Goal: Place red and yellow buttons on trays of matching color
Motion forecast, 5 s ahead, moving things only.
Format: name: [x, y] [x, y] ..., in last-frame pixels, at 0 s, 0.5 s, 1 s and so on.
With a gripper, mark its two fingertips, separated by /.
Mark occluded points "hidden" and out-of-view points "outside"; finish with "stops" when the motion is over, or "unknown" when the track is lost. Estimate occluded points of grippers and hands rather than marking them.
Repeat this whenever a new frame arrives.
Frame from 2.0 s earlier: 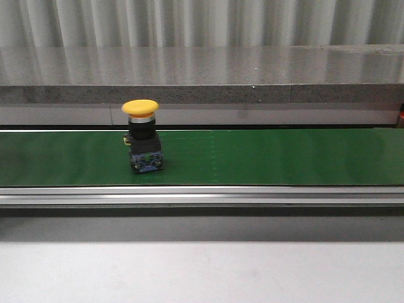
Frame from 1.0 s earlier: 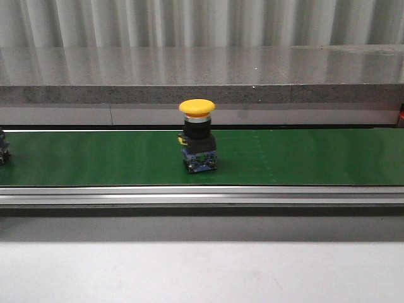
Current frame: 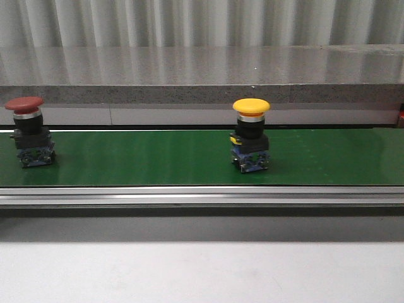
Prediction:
yellow button: [250, 135] [278, 135] [306, 135] hidden hidden hidden hidden hidden hidden hidden hidden
red button: [31, 131] [57, 131] [83, 131] [109, 131] [135, 131] [161, 131] [189, 130] [217, 130] [244, 130] [271, 130] [299, 129]
robot's right gripper: outside [321, 63]/[363, 72] [296, 113]/[334, 111] [306, 109]/[328, 109] outside outside outside outside outside outside outside

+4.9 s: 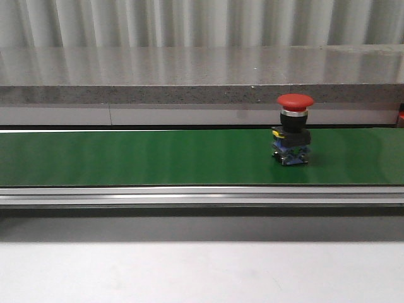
red button: [293, 129] [322, 129] [348, 129] [370, 115] hidden hidden hidden hidden hidden hidden hidden
robot's right gripper: outside outside [350, 95]/[394, 97] [348, 116]/[370, 116] outside outside outside outside outside outside outside

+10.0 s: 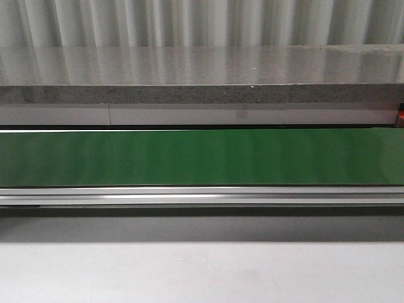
red button: hidden hidden hidden hidden [3, 147] [13, 134] [32, 134] [59, 133] [87, 133] [114, 133] [141, 133]

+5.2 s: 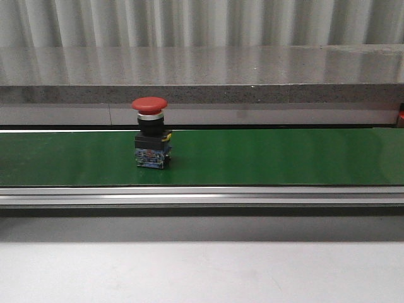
red button: [152, 133] [179, 133] [207, 133] [232, 132] [259, 132] [286, 132] [313, 131] [339, 131] [367, 131] [392, 85] hidden
yellow button: hidden hidden hidden hidden [4, 134] [13, 133] [33, 132] [57, 132] [82, 132] [108, 131] [134, 131]
robot's right gripper: outside outside outside outside outside outside outside [387, 45]/outside [348, 108]/[389, 111] [369, 80]/[395, 82] outside

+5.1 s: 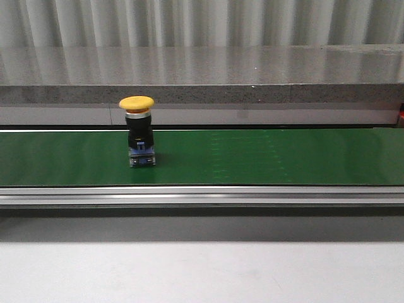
yellow button: [139, 131] [165, 131] [191, 131] [216, 131] [242, 131] [269, 130] [295, 130] [324, 130] [352, 130] hidden hidden
robot's right gripper: outside outside outside outside outside outside outside [368, 32]/outside [332, 104]/[374, 106] [344, 105]/[371, 107] outside

